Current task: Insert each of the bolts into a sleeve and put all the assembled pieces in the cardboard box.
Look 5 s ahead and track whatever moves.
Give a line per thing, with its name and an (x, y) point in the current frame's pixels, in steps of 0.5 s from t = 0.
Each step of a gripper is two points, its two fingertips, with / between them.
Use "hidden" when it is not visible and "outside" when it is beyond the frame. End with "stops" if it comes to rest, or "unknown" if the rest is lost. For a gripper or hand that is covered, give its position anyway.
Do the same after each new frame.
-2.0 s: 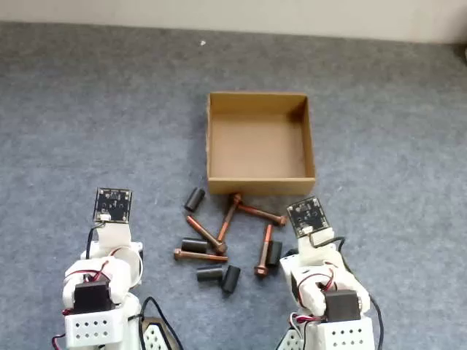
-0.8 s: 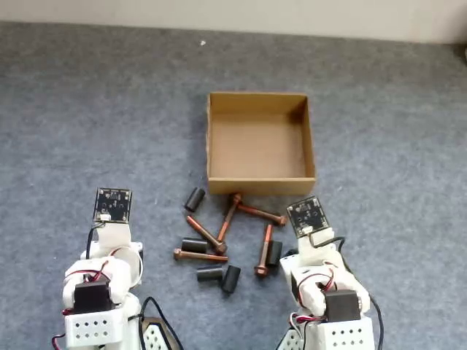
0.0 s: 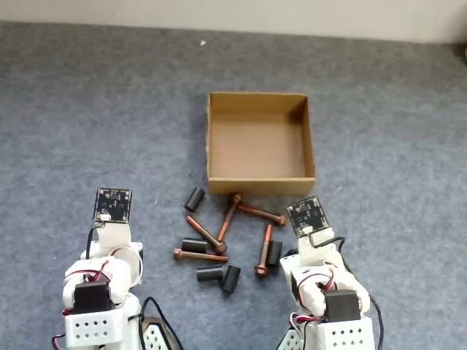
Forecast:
black sleeve: (274, 254) (274, 254) hidden hidden hidden (288, 222) (317, 205) (347, 199) (363, 198) stops
left gripper: (118, 246)/(125, 246) (118, 246)/(125, 246) (118, 246)/(125, 246) (118, 246)/(125, 246) (118, 246)/(125, 246) (130, 227)/(138, 229) (158, 219)/(167, 226) (216, 204)/(225, 222) (256, 203)/(255, 226) (262, 206)/(260, 221) (262, 207)/(261, 217)
right gripper: (290, 252)/(298, 249) (294, 236)/(308, 236) (281, 245)/(300, 243) (269, 253)/(293, 251) (266, 253)/(283, 253) (277, 229)/(294, 229) (306, 204)/(325, 209) (336, 196)/(355, 205) (351, 193)/(369, 204) stops

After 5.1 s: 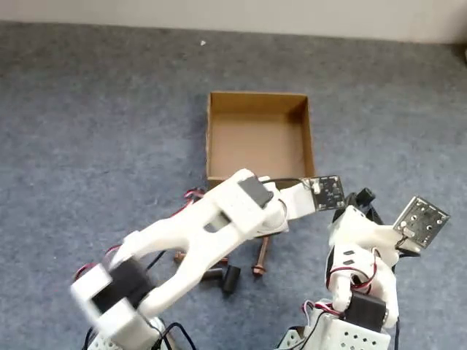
copper bolt: hidden hidden (182, 148) (196, 166) (199, 155) (211, 163) (209, 162) (208, 160) (221, 179) (231, 188) (256, 175)
black sleeve: (363, 198) (330, 186) (238, 184) (217, 185) (215, 187) (215, 187) (217, 188) (219, 190) (227, 186) (231, 183) (255, 175)
left gripper: (262, 207)/(261, 217) (216, 169)/(225, 174) (174, 139)/(185, 139) (186, 156)/(197, 156) (189, 144)/(201, 145) (202, 150)/(215, 151) (200, 149)/(212, 149) (198, 147)/(210, 148) (206, 166)/(224, 169) (197, 181)/(225, 187) (173, 192)/(182, 193)
right gripper: (352, 194)/(370, 204) (318, 184)/(339, 188) (228, 187)/(247, 182) (208, 194)/(225, 176) (207, 197)/(223, 177) (207, 197)/(222, 177) (207, 198)/(221, 178) (208, 198)/(221, 178) (216, 197)/(230, 175) (223, 191)/(238, 172) (245, 175)/(264, 164)

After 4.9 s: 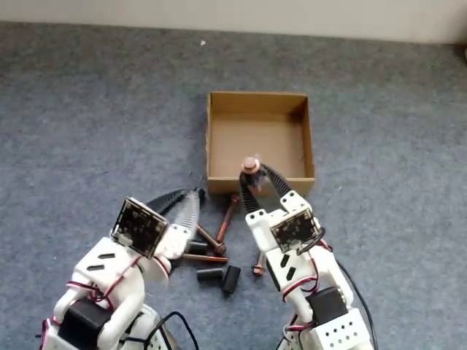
copper bolt: (254, 176) (263, 171) (261, 160) (259, 153) hidden (296, 162) (296, 162) (296, 162) (296, 162) hidden hidden
black sleeve: (253, 176) (263, 171) (260, 160) (258, 152) hidden (296, 160) (296, 160) (296, 160) (296, 160) hidden hidden
left gripper: (188, 190)/(196, 192) (117, 199)/(126, 200) (117, 206)/(126, 207) (117, 206)/(126, 207) (113, 207)/(122, 207) (100, 208)/(109, 208) (84, 208)/(93, 207) (84, 208)/(93, 207) (86, 207)/(95, 207) (91, 204)/(100, 204) (106, 201)/(115, 201)
right gripper: (243, 176)/(262, 165) (253, 171)/(273, 162) (251, 161)/(270, 153) (263, 156)/(282, 152) (267, 166)/(289, 164) (230, 187)/(254, 181) (194, 202)/(219, 194) (184, 196)/(209, 198) (194, 196)/(212, 200) (230, 192)/(248, 195) (281, 187)/(298, 191)

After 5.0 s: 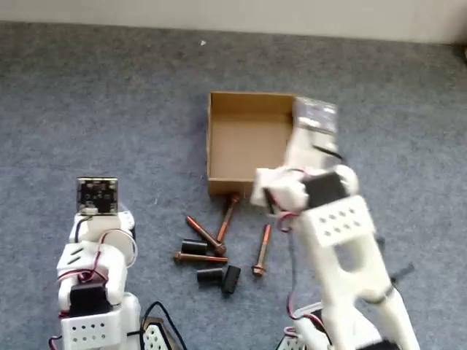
copper bolt: (228, 217) (228, 217) (228, 217) (228, 217) (228, 217) (215, 211) (218, 215) hidden (190, 171) (174, 162) (169, 167)
copper bolt: (207, 235) (207, 235) (207, 235) (207, 235) (207, 235) (202, 238) (200, 241) stops
black sleeve: hidden hidden hidden (352, 180) (355, 179) (355, 179) (355, 179) (341, 166) (274, 166) (227, 178) (205, 196)
left gripper: (106, 201)/(115, 201) (143, 198)/(155, 200) (180, 195)/(196, 199) (210, 199)/(229, 208) (220, 206)/(237, 215) (217, 202)/(225, 209) (221, 203)/(229, 210) (204, 185)/(214, 190) (188, 160)/(200, 164) (168, 148)/(181, 150) (158, 151)/(172, 152)
right gripper: (281, 187)/(298, 191) (302, 183)/(319, 189) (322, 179)/(339, 188) (341, 175)/(358, 186) (344, 174)/(361, 185) (344, 174)/(361, 185) (344, 174)/(361, 185) (327, 166)/(344, 176) (261, 173)/(282, 175) (217, 188)/(236, 181) (199, 206)/(214, 193)

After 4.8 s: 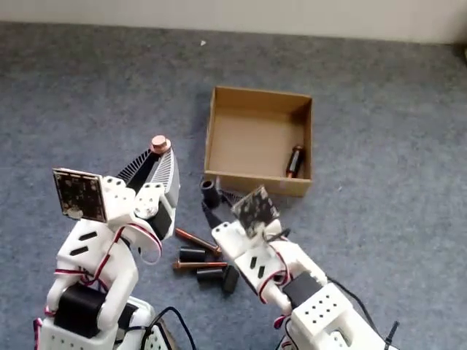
copper bolt: (165, 165) (175, 171) (179, 172) (180, 173) (195, 180) (220, 182) (244, 184) (257, 147) (263, 144) (269, 152) (274, 156)
black sleeve: (210, 193) (198, 201) (190, 202) (191, 199) (202, 197) (223, 191) (244, 185) (256, 148) (262, 143) (269, 150) (274, 152)
left gripper: (155, 148)/(169, 149) (163, 155)/(177, 156) (164, 158)/(180, 159) (164, 158)/(180, 161) (166, 169)/(182, 173) (157, 187)/(170, 191) (147, 205)/(159, 209) (135, 214)/(144, 216) (132, 214)/(142, 217) (123, 213)/(132, 215) (107, 211)/(117, 212)
right gripper: (204, 202)/(220, 192) (192, 212)/(206, 195) (184, 214)/(199, 195) (185, 211)/(200, 191) (195, 209)/(210, 190) (214, 199)/(231, 186) (233, 189)/(252, 183) (247, 153)/(266, 149) (253, 149)/(272, 147) (245, 173)/(264, 168) (228, 204)/(245, 194)

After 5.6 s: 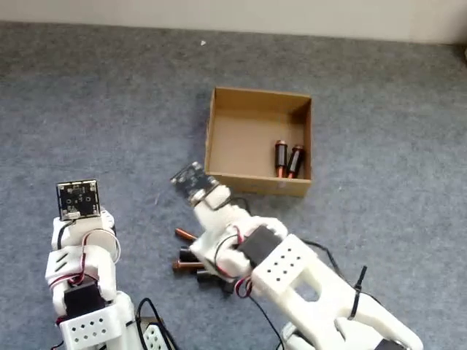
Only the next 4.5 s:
copper bolt: (200, 241) hidden hidden hidden hidden (208, 234) stops
black sleeve: (209, 275) hidden (209, 275) (209, 275) (209, 276) (209, 277) (209, 281) (209, 287) stops
black sleeve: (231, 279) hidden (231, 279) (231, 279) (231, 279) (231, 279) (235, 282) (242, 286) stops
left gripper: (89, 209)/(98, 209) (88, 209)/(98, 209) (88, 209)/(98, 209) (88, 209)/(98, 209) (88, 209)/(98, 209) (88, 209)/(98, 209) (88, 209)/(98, 209) (93, 207)/(106, 209) (109, 203)/(131, 212) (139, 208)/(163, 222)
right gripper: (207, 240)/(223, 225) (197, 261)/(210, 243) (194, 264)/(206, 247) (196, 261)/(208, 245) (201, 259)/(213, 244) (204, 257)/(215, 243) (214, 248)/(225, 236) (243, 227)/(257, 217) (280, 208)/(297, 202) (301, 201)/(319, 198)

